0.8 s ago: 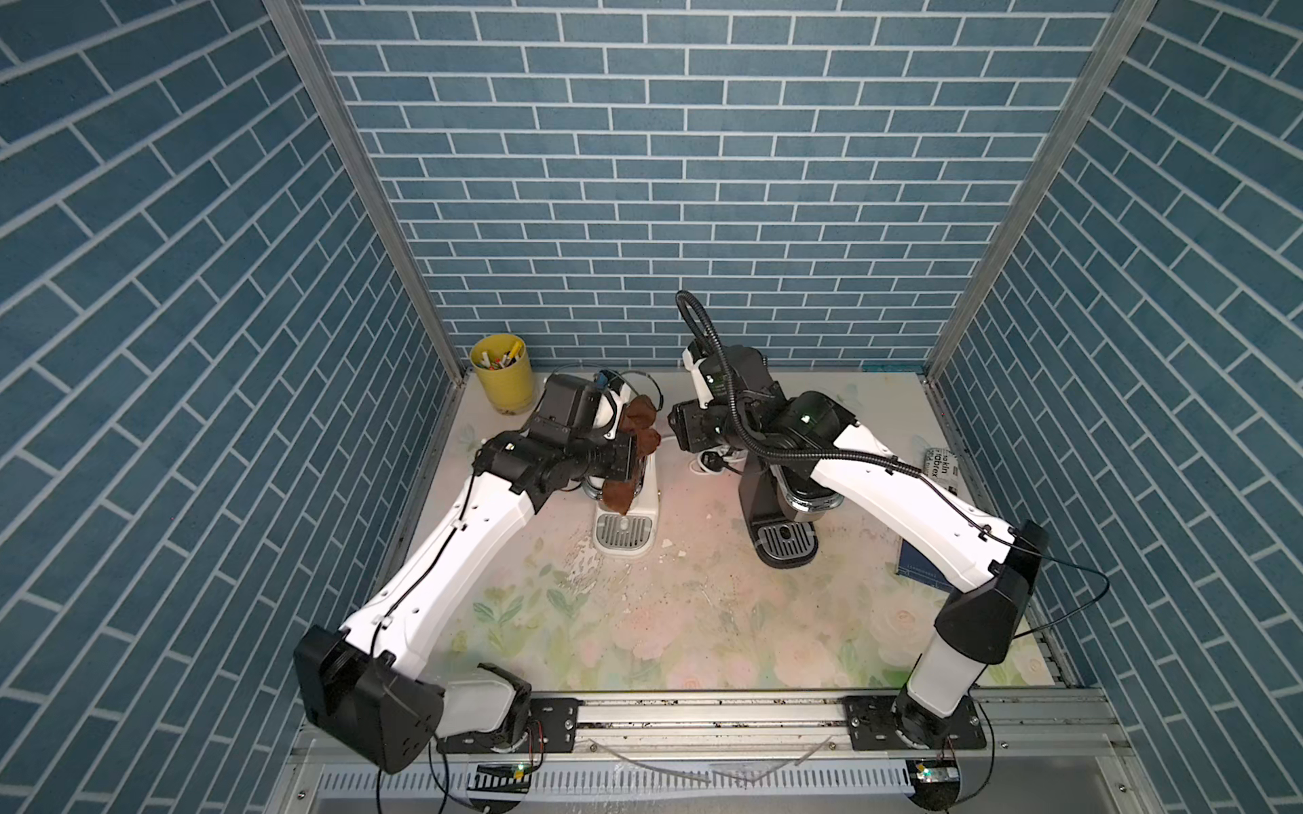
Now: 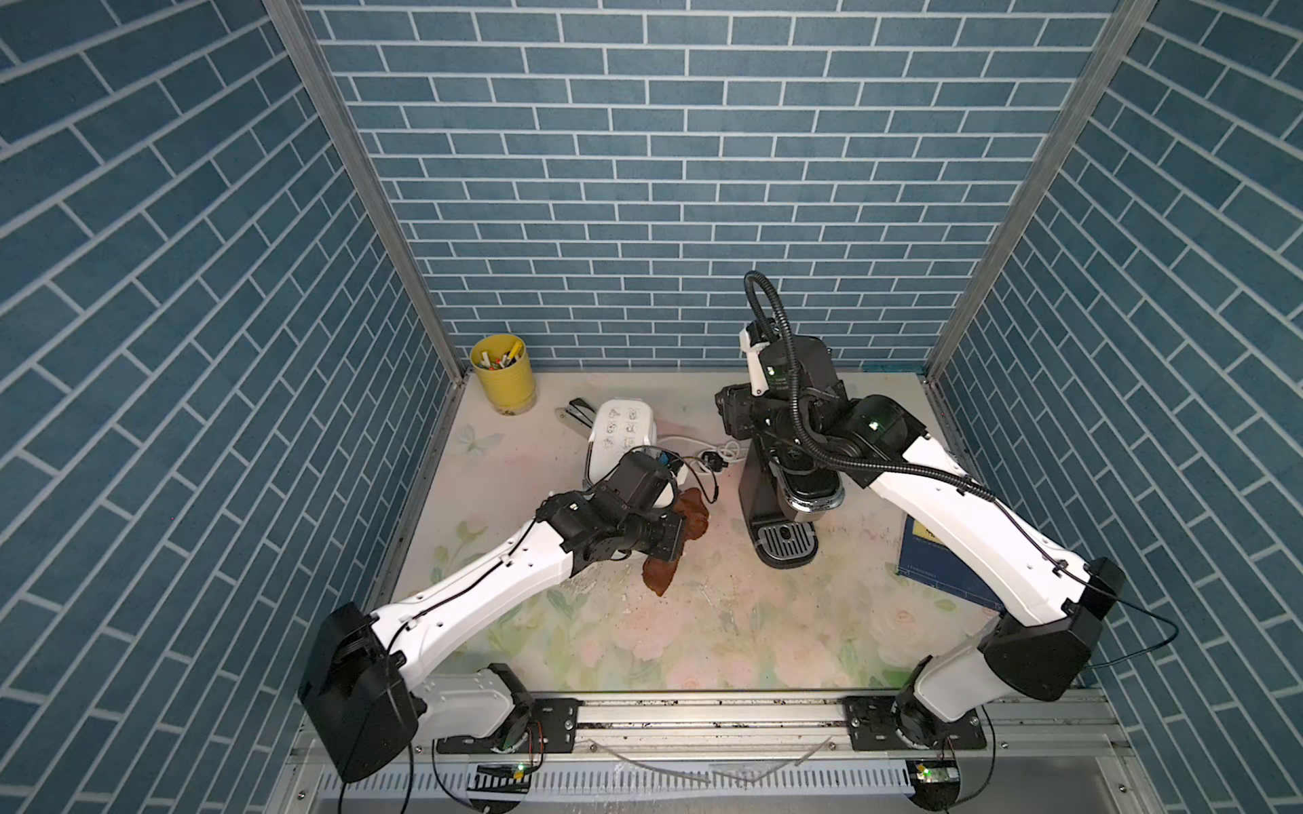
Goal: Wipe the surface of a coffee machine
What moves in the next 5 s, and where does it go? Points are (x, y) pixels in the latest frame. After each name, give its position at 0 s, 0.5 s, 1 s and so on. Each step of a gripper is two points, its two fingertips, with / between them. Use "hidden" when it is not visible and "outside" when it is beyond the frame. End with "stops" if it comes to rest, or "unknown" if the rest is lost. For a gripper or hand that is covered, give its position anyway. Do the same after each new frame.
brown cloth: (674, 539) (692, 541) (692, 541) (696, 574) (717, 568) (714, 569) (711, 570) (711, 570) (712, 573) (706, 576) (702, 578)
robot's left gripper: (680, 532)/(683, 533) (699, 538)/(701, 538) (699, 537)/(702, 537) (689, 544)/(718, 552) (697, 534)/(724, 545) (683, 569)/(713, 580) (685, 490)/(703, 496) (717, 529)/(728, 532) (707, 561)/(717, 564) (705, 562)/(716, 565) (593, 360)/(626, 365)
robot's right gripper: (717, 398)/(749, 392) (722, 408)/(754, 402) (742, 422)/(775, 416) (752, 425)/(785, 419) (754, 428)/(788, 423) (770, 438)/(804, 432) (773, 434)/(805, 429) (773, 431)/(804, 426) (786, 430)/(819, 425) (787, 432)/(820, 427) (886, 382)/(920, 391)

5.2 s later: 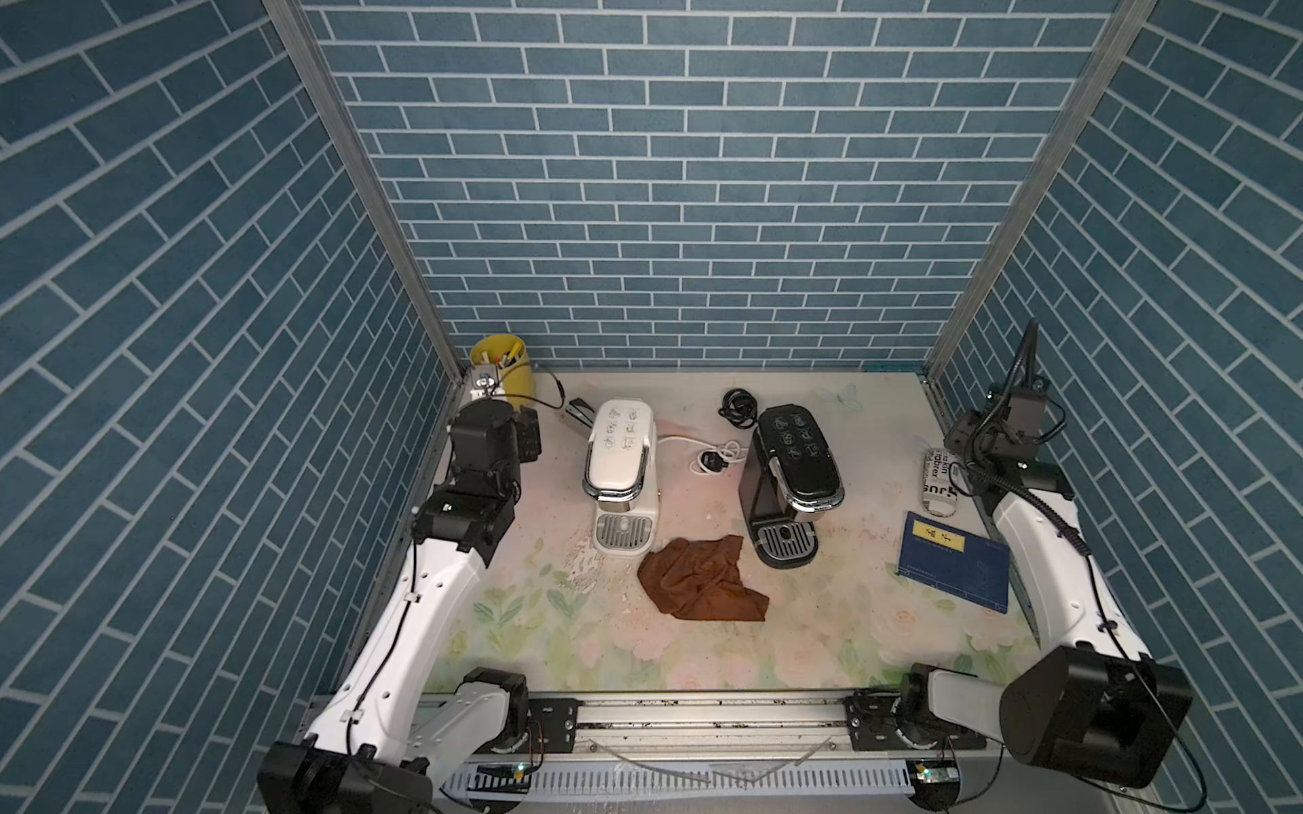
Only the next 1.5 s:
robot's left gripper: (477, 413)/(523, 408) (481, 491)/(531, 484) (508, 491)/(557, 490) (495, 479)/(545, 474)
robot's right gripper: (966, 422)/(1000, 439) (903, 499)/(934, 509) (875, 485)/(922, 496) (875, 481)/(923, 492)

